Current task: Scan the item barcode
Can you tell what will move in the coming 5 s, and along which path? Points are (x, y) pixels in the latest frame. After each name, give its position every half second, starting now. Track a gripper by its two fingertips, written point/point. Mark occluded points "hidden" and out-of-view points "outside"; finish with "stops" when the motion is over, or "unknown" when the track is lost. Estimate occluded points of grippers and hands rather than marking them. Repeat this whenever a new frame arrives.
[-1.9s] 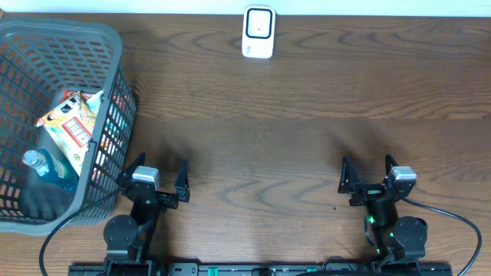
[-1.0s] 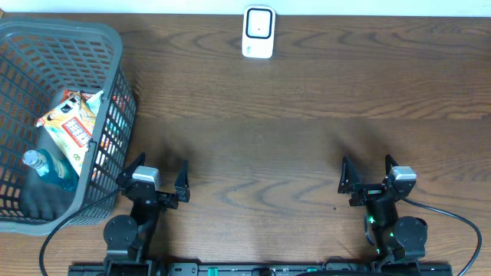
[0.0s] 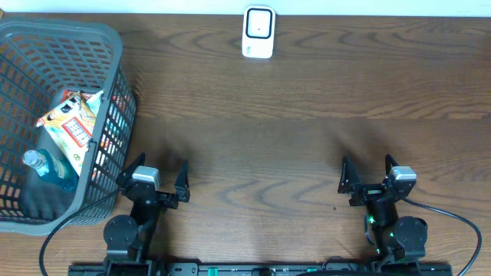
blue mouthwash bottle: (52, 169) (52, 169) (52, 169) (52, 169) hidden (52, 169) (52, 169) (52, 169) (54, 140) (56, 103) (58, 67)
robot's left gripper: (145, 154)/(184, 161) (146, 154)/(185, 162) (157, 153)/(194, 165) (153, 130)/(192, 142) (115, 114)/(165, 117) (6, 124)/(63, 98) outside/(32, 134) (29, 178)/(59, 146) (40, 169)/(53, 155) (30, 152)/(38, 140) (47, 87)/(55, 77)

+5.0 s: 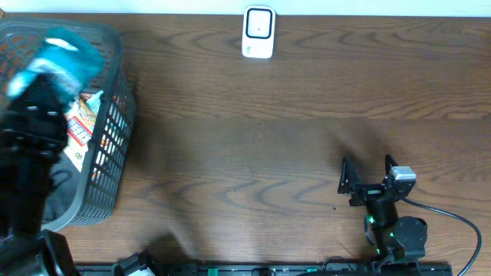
blue mouthwash bottle: (58, 67) (218, 107) (241, 120) (242, 124) stops
yellow and white snack bag: (74, 132) (74, 132) (74, 132) (74, 132) (74, 132) (74, 132) (74, 132) (59, 127) (41, 121) (22, 115) (50, 76)
robot's left gripper: (47, 87)/(55, 77) (218, 99)/(230, 96) (245, 117)/(257, 122) (236, 112)/(257, 123) (211, 63)/(253, 80) outside/(6, 80) (27, 146)/(52, 111) (63, 152)/(88, 124) (86, 138)/(87, 136) outside outside

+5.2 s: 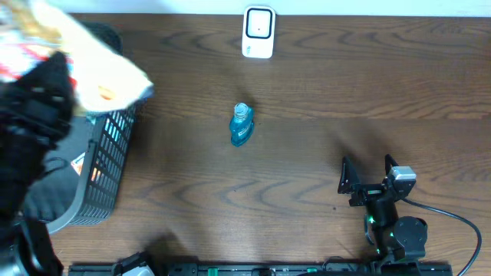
yellow and white snack bag: (65, 57) (226, 77) (300, 102) (304, 126) (298, 136) stops
robot's left gripper: (67, 57)/(68, 56) (233, 79)/(235, 80) (305, 106)/(307, 107) (294, 132)/(298, 134) (288, 132)/(301, 137) (290, 80)/(312, 88) (54, 55)/(106, 32) (11, 168)/(29, 123) (64, 181)/(69, 146) (86, 193)/(83, 166) (87, 179)/(85, 173)

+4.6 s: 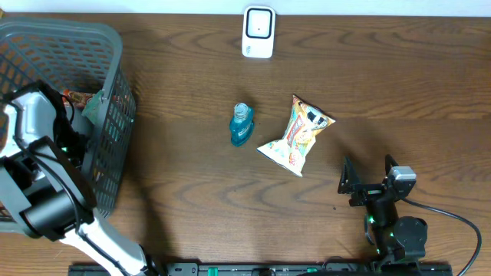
small orange and white pack: hidden hidden (83, 166) (73, 157) (76, 156) (77, 156) hidden hidden hidden (178, 98) (253, 116)
robot's left gripper: (88, 193)/(83, 166) (86, 178)/(86, 176) (73, 169)/(73, 168) (49, 170)/(65, 148) (65, 172)/(83, 141) (70, 172)/(86, 139) (81, 156)/(82, 154) outside (23, 118)/(23, 115) (152, 109)/(152, 107) (261, 130)/(264, 129)

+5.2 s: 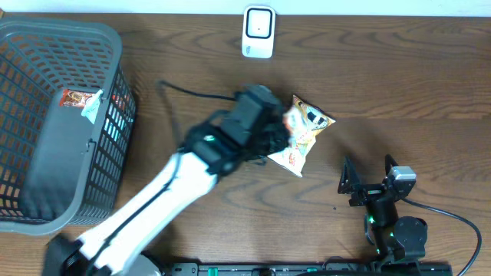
small orange and white pack: (290, 125) (312, 158) (308, 178) (306, 185) (311, 186) stops
robot's left gripper: (286, 136)/(288, 135) (306, 166)/(309, 166) (300, 185)/(305, 185) (293, 183)/(306, 182) (284, 185)/(308, 184) (276, 167)/(313, 173) (206, 102)/(252, 108) (11, 120)/(53, 84) (57, 127)/(84, 99) (85, 125)/(114, 107) (90, 125)/(118, 109)

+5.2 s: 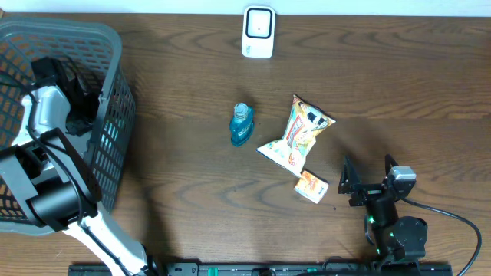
light teal wipes packet: hidden (86, 120) (126, 112) (168, 118) (217, 160) (248, 173) (255, 179) (253, 182) stops
robot's left gripper: (94, 126)/(109, 116) (82, 123)/(93, 115) (41, 95)/(52, 83) (164, 124)/(177, 120) (211, 152)/(224, 149) (247, 166)/(259, 166) (243, 154)/(281, 155) (147, 120)/(190, 106) (10, 118)/(47, 78) (51, 118)/(85, 95) (58, 103)/(94, 94)

